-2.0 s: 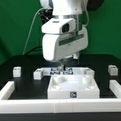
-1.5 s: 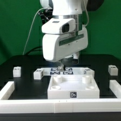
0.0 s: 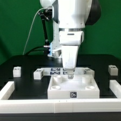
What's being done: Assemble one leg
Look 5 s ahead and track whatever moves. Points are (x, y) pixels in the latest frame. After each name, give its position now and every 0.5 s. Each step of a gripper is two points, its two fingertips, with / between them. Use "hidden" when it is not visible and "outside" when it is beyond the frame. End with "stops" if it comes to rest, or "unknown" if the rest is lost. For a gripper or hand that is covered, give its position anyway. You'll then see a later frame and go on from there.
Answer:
white square tabletop: (73, 87) (73, 87) (73, 87) (73, 87) (72, 87) (70, 88) (80, 89) (83, 89) (92, 91) (92, 92) (92, 92)
gripper: (70, 78)/(72, 72) (72, 79)/(73, 73) (72, 82)/(72, 76) (70, 83)/(71, 78) (70, 81)/(70, 80) (70, 81)/(70, 80) (76, 82)/(76, 81) (78, 82)/(77, 82) (85, 84)/(85, 84) (86, 85)/(86, 85) (87, 87)/(85, 83)

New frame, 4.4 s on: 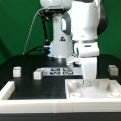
gripper: (86, 85)/(86, 85) (86, 86)/(85, 83) (87, 88)/(84, 82) (87, 83)/(85, 77) (87, 73)/(88, 68) (83, 73)/(93, 70) (93, 71)/(109, 69) (98, 70)/(114, 69) (107, 69)/outside (104, 69)/(119, 67) (105, 68)/(119, 66)

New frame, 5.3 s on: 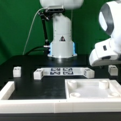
white table leg with tags: (113, 70) (113, 70) (113, 70) (113, 70) (112, 70) (111, 64) (111, 56) (110, 57) (109, 55) (109, 55) (110, 56)
gripper: (104, 68)/(119, 66) (105, 68)/(120, 67) (103, 70)/(117, 69) (107, 69)/(116, 69) (108, 69)/(114, 69) (107, 64)/(113, 63) (108, 56)/(115, 55) (105, 56)/(112, 55) (105, 55)/(112, 54) (104, 54)/(112, 53) (106, 56)/(113, 55)

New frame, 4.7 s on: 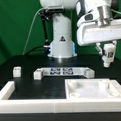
white square tabletop: (92, 92) (92, 92) (92, 92) (92, 92) (92, 92) (92, 92) (92, 92) (90, 91) (90, 92) stops
white table leg with tags: (109, 55) (111, 57) (113, 60) (115, 66) (116, 74) (117, 79) (116, 79) (112, 82) (112, 83) (111, 83) (111, 83)
gripper: (104, 54)/(112, 53) (108, 59)/(116, 58) (109, 59)/(117, 58) (110, 66)/(119, 65) (111, 73)/(120, 72) (111, 79)/(119, 77) (111, 78)/(119, 77) (106, 82)/(115, 81) (106, 83)/(115, 82) (101, 84)/(119, 82) (100, 85)/(120, 82)

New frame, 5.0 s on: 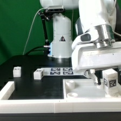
white square tabletop: (90, 92) (90, 92) (90, 92) (90, 92) (91, 92) (92, 92) stops
white table leg with tags: (111, 83) (111, 83) (111, 83) (111, 83) (112, 83) (112, 83) (112, 83) (112, 83) (114, 83) stops
gripper: (100, 85)/(120, 82) (101, 76)/outside (101, 79)/outside (101, 80)/outside (106, 79)/(117, 76) (107, 79)/(117, 77) (106, 78)/(117, 78) (109, 77)/(116, 79) (109, 76)/(117, 80) (103, 77)/outside (102, 78)/outside

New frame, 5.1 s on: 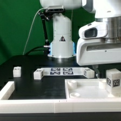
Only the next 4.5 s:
white table leg with tags: (114, 83) (114, 83) (113, 83) (112, 83) stops
gripper: (102, 79)/outside (105, 79)/(120, 77) (107, 78)/(118, 78) (107, 77)/(116, 79) (109, 76)/(114, 79) (109, 76)/(113, 79) (104, 75)/(120, 80) (102, 78)/outside (99, 80)/outside (106, 80)/(116, 79)

